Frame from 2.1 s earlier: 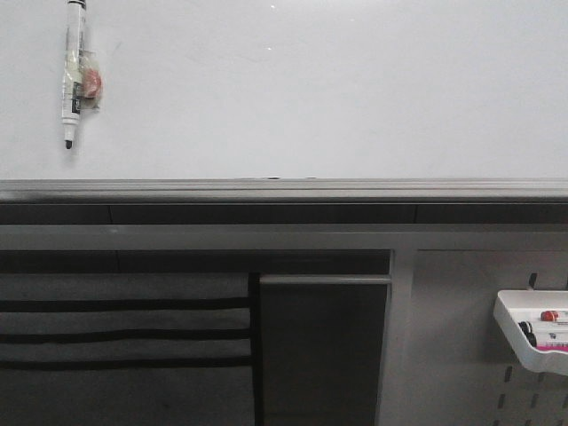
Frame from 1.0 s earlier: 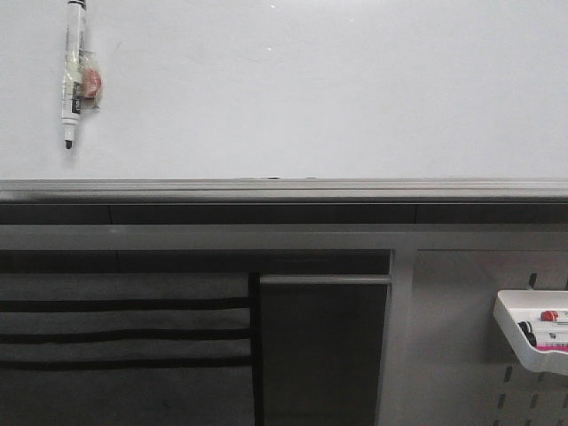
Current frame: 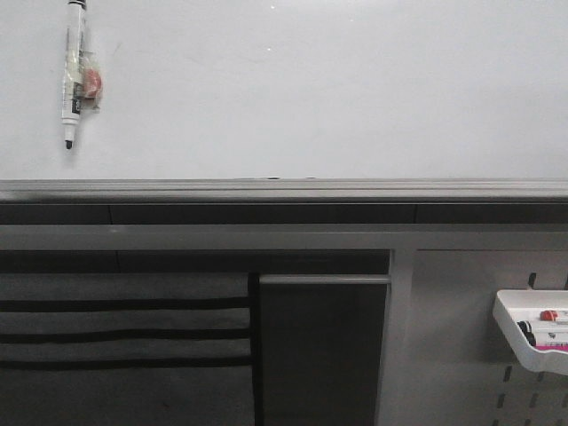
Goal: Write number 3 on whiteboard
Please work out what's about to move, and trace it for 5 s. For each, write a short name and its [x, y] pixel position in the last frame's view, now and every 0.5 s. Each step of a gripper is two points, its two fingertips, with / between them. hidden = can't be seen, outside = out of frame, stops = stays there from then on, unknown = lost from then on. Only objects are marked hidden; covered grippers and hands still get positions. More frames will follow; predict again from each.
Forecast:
white marker with taped red magnet: [75, 73] [75, 73] [75, 73] [75, 73] [75, 73] [75, 73] [75, 73] [75, 73] [71, 69] [50, 55] [99, 42]
left gripper: outside outside outside outside outside outside [82, 106]/[26, 101] [97, 125]/[48, 121] [77, 118]/[48, 114] [42, 113]/[16, 96] [42, 126]/[23, 87]

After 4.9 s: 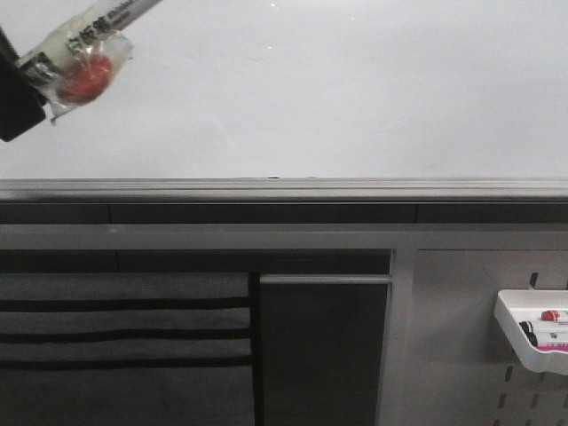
white marker with taped red magnet: [80, 41] [175, 44] [174, 42] [174, 41] [174, 41] [174, 41] [248, 22] [322, 4] [512, 4] [478, 17] [351, 14]
left gripper: [27, 122]/[9, 84] [105, 142]/[78, 98] [103, 140]/[77, 96] [103, 139]/[76, 94] [103, 138]/[76, 94] [103, 138]/[76, 94] outside outside outside outside outside
right gripper: outside outside [234, 14]/[257, 20] [232, 12]/[255, 17] [225, 15]/[250, 21] [217, 23]/[243, 28] outside outside outside [511, 5]/[532, 13] [392, 0]/[399, 2]

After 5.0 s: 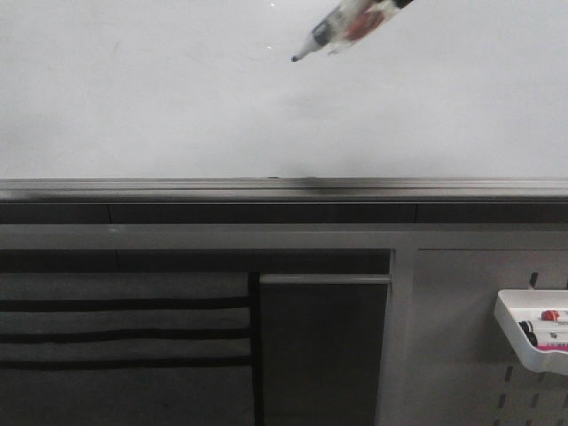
white marker with taped red magnet: [351, 14] [313, 45] [336, 68] hidden hidden hidden [348, 3] [346, 14] [345, 18] [346, 22] [302, 21]
left gripper: outside outside outside outside outside outside outside [253, 83]/[239, 21] [311, 94]/[283, 38] [303, 93]/[278, 47] [267, 87]/[244, 46]
right gripper: [392, 0]/[399, 2] [318, 38]/[341, 43] [341, 62]/[363, 67] outside outside outside outside [394, 11]/[409, 0] [395, 15]/[410, 2] [395, 20]/[410, 5] [393, 23]/[409, 7]

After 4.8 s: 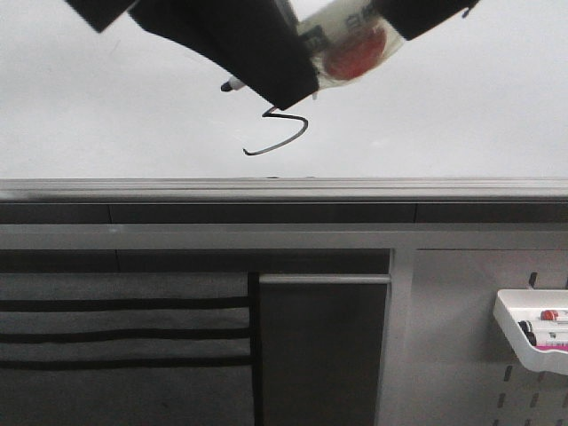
white marker with taped red magnet: [344, 24] [240, 18] [138, 22] [60, 34] [70, 55] [74, 63] [76, 67] stops
left gripper: [300, 96]/[277, 49] [217, 74]/[195, 43] [131, 72]/[105, 56] [66, 80]/[36, 77] [75, 102]/[44, 99] [85, 101]/[42, 102] outside outside outside outside outside

